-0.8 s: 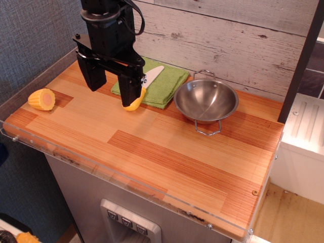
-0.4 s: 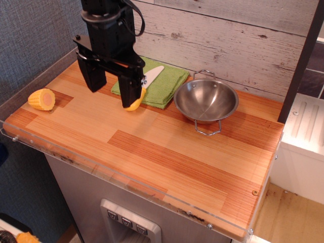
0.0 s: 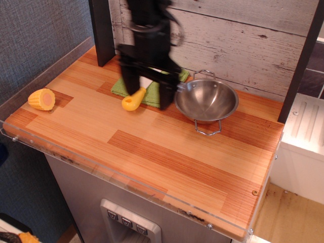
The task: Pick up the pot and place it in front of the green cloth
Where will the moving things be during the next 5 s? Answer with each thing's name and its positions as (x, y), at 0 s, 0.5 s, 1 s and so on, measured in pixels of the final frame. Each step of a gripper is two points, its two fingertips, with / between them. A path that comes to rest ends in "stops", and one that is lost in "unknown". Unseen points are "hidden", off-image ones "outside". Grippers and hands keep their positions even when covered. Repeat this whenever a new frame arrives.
steel pot: (206, 101) (206, 101) (206, 101) (204, 98) (219, 91) (124, 83) (73, 105) (71, 120) (76, 122) (80, 123) (84, 123)
black robot gripper: (132, 94)/(165, 108) (191, 97)/(222, 114) (210, 106)/(240, 124) (215, 110)/(230, 122) (232, 99)/(242, 106) (145, 93)/(154, 98) (95, 115)/(104, 120) (90, 129)/(98, 135) (95, 131)/(104, 138) (114, 119)/(135, 128) (137, 99)/(170, 113)

